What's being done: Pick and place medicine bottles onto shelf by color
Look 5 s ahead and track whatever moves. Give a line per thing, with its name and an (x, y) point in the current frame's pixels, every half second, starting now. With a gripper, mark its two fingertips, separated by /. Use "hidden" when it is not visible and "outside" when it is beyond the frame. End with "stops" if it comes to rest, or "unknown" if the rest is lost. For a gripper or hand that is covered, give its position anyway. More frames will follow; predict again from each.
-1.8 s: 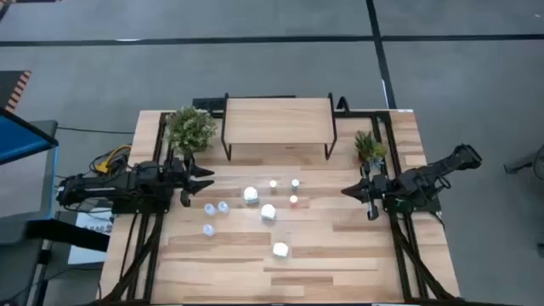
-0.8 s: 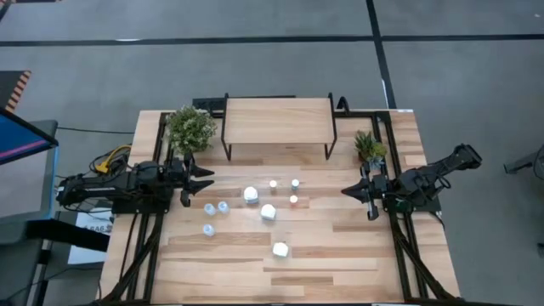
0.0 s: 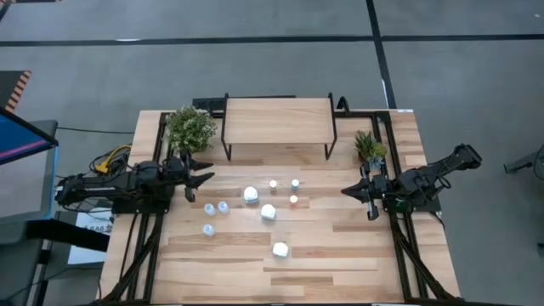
robot's left gripper: (214, 166)/(216, 174) (210, 160)/(210, 167) (210, 164)/(209, 170) (223, 166)/(221, 172) (226, 163)/(223, 173) (226, 163)/(223, 173) (225, 162)/(223, 174) (225, 158)/(224, 170) stops
robot's right gripper: (341, 192)/(341, 190) (342, 191)/(341, 189) (363, 171)/(362, 170) (365, 169)/(364, 168) (371, 163)/(367, 158) (332, 178)/(332, 165) (308, 178)/(314, 166) (299, 184)/(302, 171) (296, 190)/(298, 178) (291, 186)/(294, 174) (291, 188)/(294, 176)

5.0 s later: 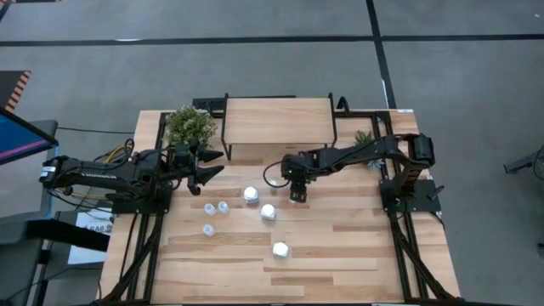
robot's right gripper: (291, 188)/(294, 176) (293, 188)/(295, 177) (293, 186)/(294, 179) (291, 166)/(293, 159) (314, 109)/(318, 104) (311, 106)/(315, 102) (313, 109)/(316, 104) (312, 112)/(318, 104) (311, 108)/(316, 100) (307, 102)/(313, 94) (321, 130)/(325, 121)

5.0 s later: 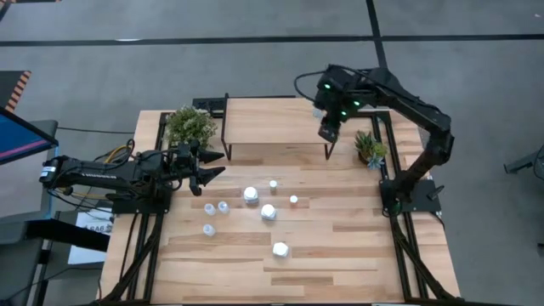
robot's right gripper: (321, 130)/(325, 121) (340, 154)/(342, 143) (338, 169)/(340, 160) (312, 186)/(316, 176) (298, 207)/(300, 192) (296, 208)/(299, 194) (296, 207)/(298, 192) (291, 206)/(293, 192) stops

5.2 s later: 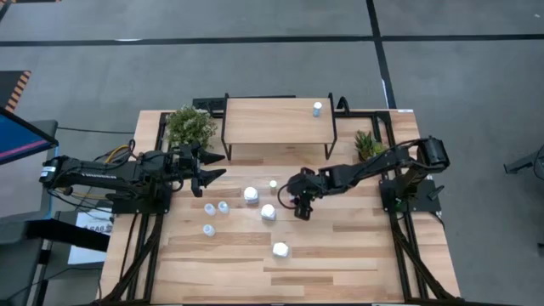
red bottle with white cap: (292, 201) (291, 167) hidden hidden hidden hidden hidden hidden (311, 122) stops
robot's right gripper: (290, 202)/(292, 195) (290, 169)/(292, 163) (309, 128)/(312, 124) (310, 124)/(314, 121) (308, 124)/(312, 121) (307, 124)/(312, 119) (306, 120)/(315, 113) (301, 133)/(307, 123) (287, 183)/(287, 171) (275, 189)/(276, 177) (261, 193)/(261, 177)

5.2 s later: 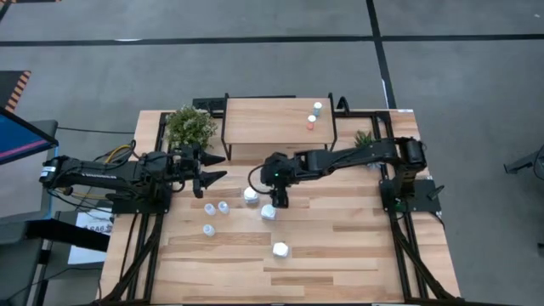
robot's right gripper: (266, 194)/(267, 178) (272, 193)/(274, 178) (272, 189)/(274, 175) (271, 189)/(272, 175) (271, 191)/(272, 178) (272, 186)/(273, 182) (274, 165)/(275, 160) (293, 112)/(295, 108) (293, 102)/(296, 98) (294, 103)/(297, 99) (302, 108)/(305, 104)

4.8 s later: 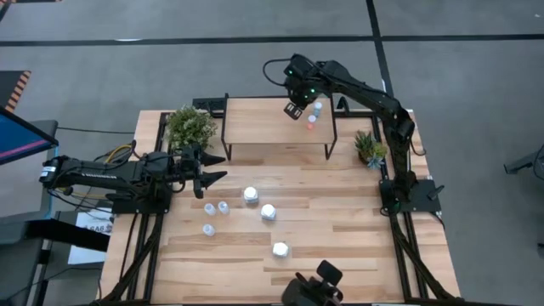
robot's right gripper: (296, 104)/(299, 100) (302, 107)/(305, 104) (301, 109)/(305, 103) (304, 112)/(309, 106) (304, 113)/(309, 106) (303, 115)/(311, 105) (300, 107)/(308, 97) (310, 112)/(317, 101) (320, 128)/(324, 115) (345, 173)/(348, 160) (338, 183)/(334, 170)

